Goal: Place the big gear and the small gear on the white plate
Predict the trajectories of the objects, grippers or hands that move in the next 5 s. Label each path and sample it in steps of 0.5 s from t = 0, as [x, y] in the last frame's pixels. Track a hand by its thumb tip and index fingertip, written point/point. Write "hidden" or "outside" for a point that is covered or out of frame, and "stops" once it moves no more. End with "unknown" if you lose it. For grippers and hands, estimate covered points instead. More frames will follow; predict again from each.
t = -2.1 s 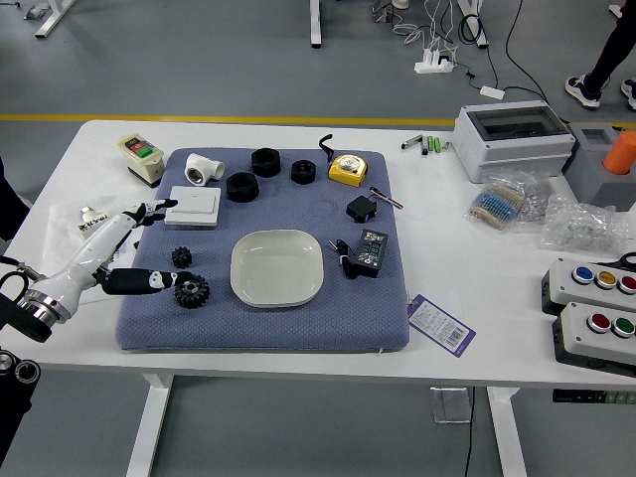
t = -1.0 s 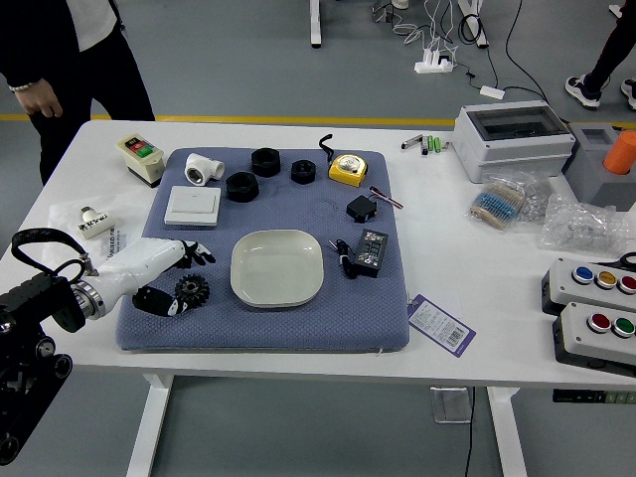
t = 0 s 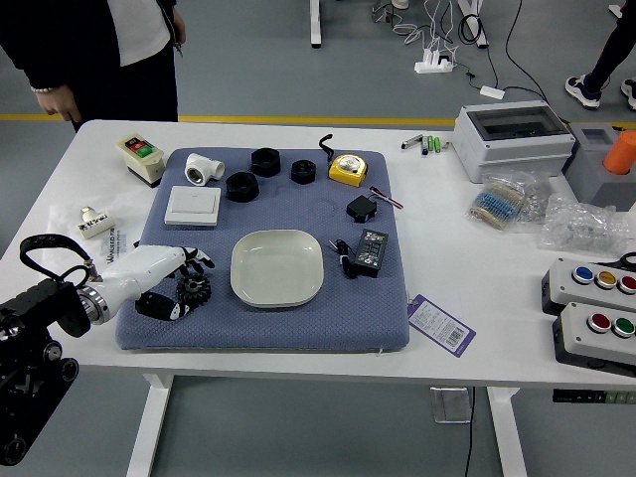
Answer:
big black gear: [194, 290] [193, 291] [194, 289] [194, 276] [217, 262] [250, 258] [276, 257] [281, 270] stops
white and black robot hand: [188, 309]/[214, 266] [193, 313]/[218, 270] [194, 313]/[216, 276] [192, 300]/[214, 267] [215, 285]/[238, 253] [245, 279]/[270, 249] [270, 278]/[296, 249] [275, 283]/[303, 238] [243, 254]/[262, 214] [202, 236]/[219, 224] [194, 259]/[217, 223]

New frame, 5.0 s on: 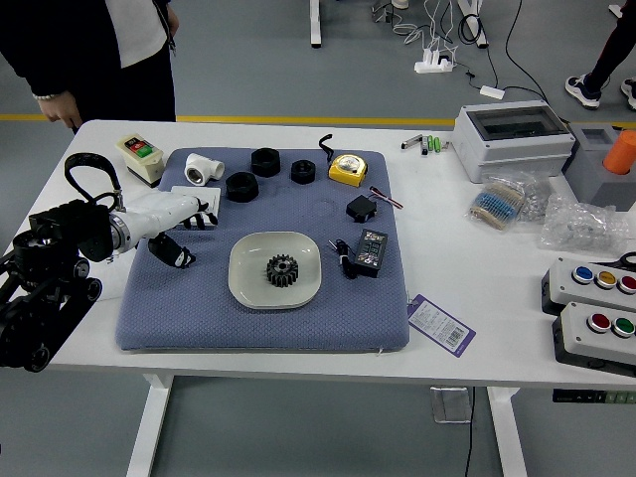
small black gear: [182, 257] [182, 257] [182, 257] [182, 258] [182, 258] [186, 252] [214, 241] [233, 261] [242, 283] [245, 289] [247, 289]
white and black robot hand: [194, 259]/[217, 223] [186, 271]/[215, 224] [180, 274]/[203, 237] [177, 270]/[198, 244] [180, 268]/[194, 249] [184, 262]/[198, 245] [209, 252]/[226, 234] [229, 273]/[246, 256] [238, 294]/[257, 275] [246, 289]/[264, 261] [253, 272]/[268, 230]

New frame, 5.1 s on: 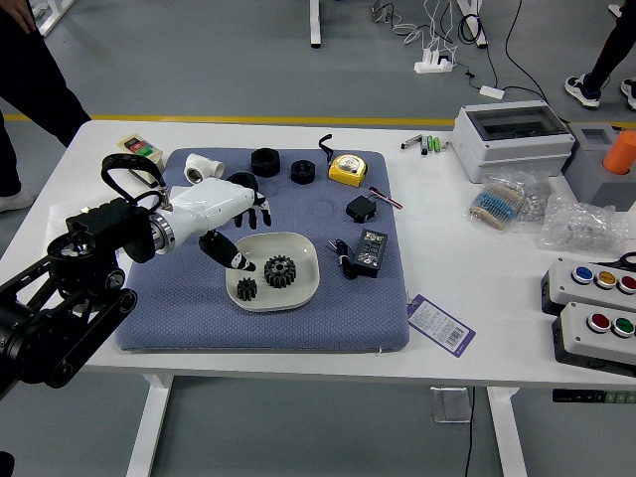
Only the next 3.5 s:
white and black robot hand: [254, 268]/[268, 224] [221, 208]/[213, 178] [178, 183]/[175, 179] [146, 177]/[158, 183] [134, 185]/[153, 187] [145, 190]/[164, 194] [148, 187]/[166, 188] [156, 192]/[176, 192]

